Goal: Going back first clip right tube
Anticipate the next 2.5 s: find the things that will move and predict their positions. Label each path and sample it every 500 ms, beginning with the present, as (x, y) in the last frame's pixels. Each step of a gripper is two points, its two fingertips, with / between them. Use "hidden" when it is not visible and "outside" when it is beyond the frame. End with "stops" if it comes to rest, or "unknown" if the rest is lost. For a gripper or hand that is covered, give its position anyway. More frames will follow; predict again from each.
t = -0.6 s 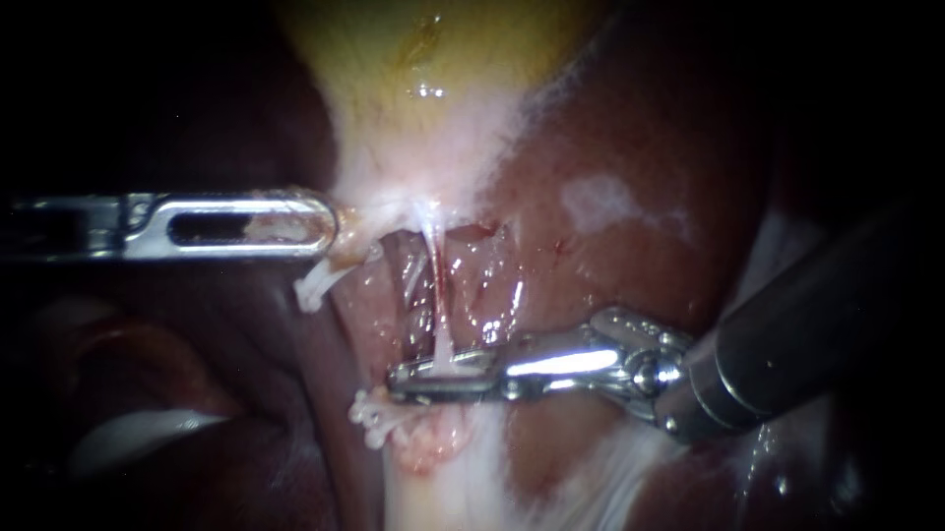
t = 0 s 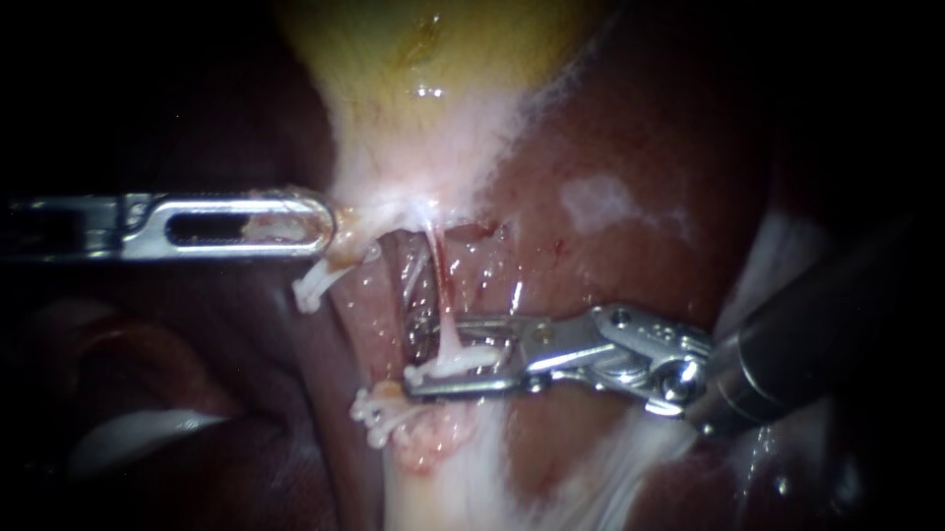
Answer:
white surgical clip: (452, 363) (480, 358) (445, 363) (449, 362) (455, 360) (459, 358)
thin reddish tube: (446, 299) (459, 295) (444, 302) (449, 302) (459, 299) (465, 298)
cut duct stump with white clip: (338, 257) (337, 257) (338, 257) (353, 256) (388, 255) (409, 254)
left gripper: (334, 229)/(328, 218) (332, 227)/(326, 217) (335, 227)/(329, 217) (354, 227)/(348, 218) (403, 228)/(397, 219) (433, 229)/(427, 220)
right gripper: (405, 391)/(418, 329) (467, 389)/(468, 305) (546, 367)/(545, 274) (570, 364)/(567, 267) stops

